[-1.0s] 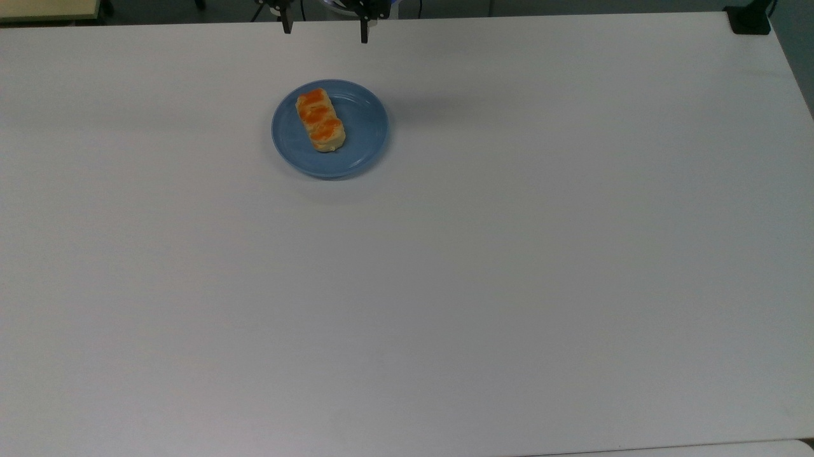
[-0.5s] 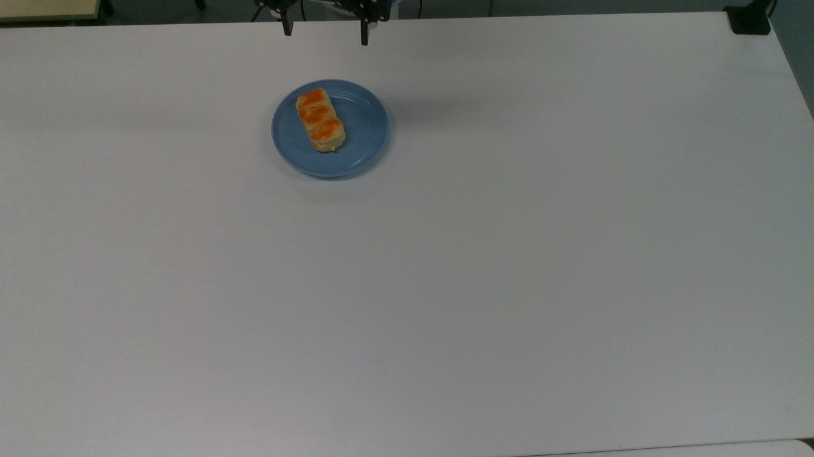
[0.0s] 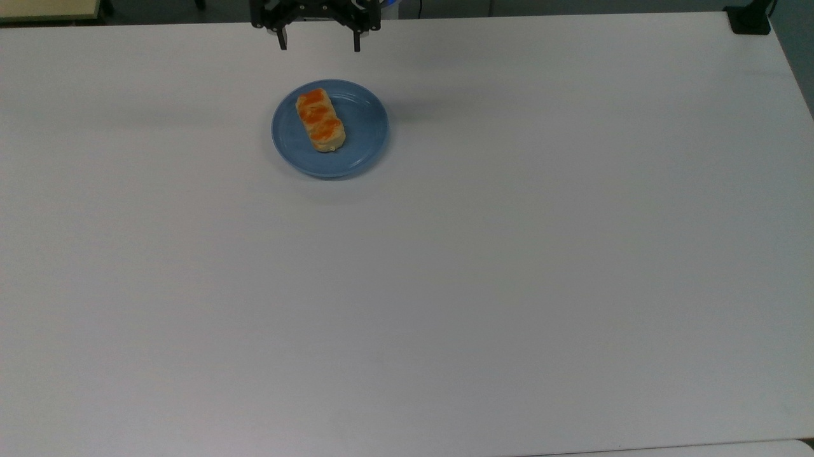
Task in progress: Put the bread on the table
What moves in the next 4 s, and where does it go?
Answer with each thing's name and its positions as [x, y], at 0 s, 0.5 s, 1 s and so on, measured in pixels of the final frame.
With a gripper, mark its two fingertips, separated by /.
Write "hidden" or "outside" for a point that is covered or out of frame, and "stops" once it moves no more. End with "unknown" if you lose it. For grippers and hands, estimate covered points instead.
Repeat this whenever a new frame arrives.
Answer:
golden bread roll: [320, 121] [320, 121] [320, 121] [315, 123] [331, 125] [404, 145] [461, 150] [471, 149] [471, 149]
black robot gripper: [284, 48]/[357, 51] [290, 96]/[352, 96] [287, 119]/[344, 117] [294, 126]/[334, 124] [313, 127]/[348, 127] [386, 146]/[422, 147] [442, 153]/[480, 151] [429, 141]/[482, 143] [374, 108]/[440, 118]

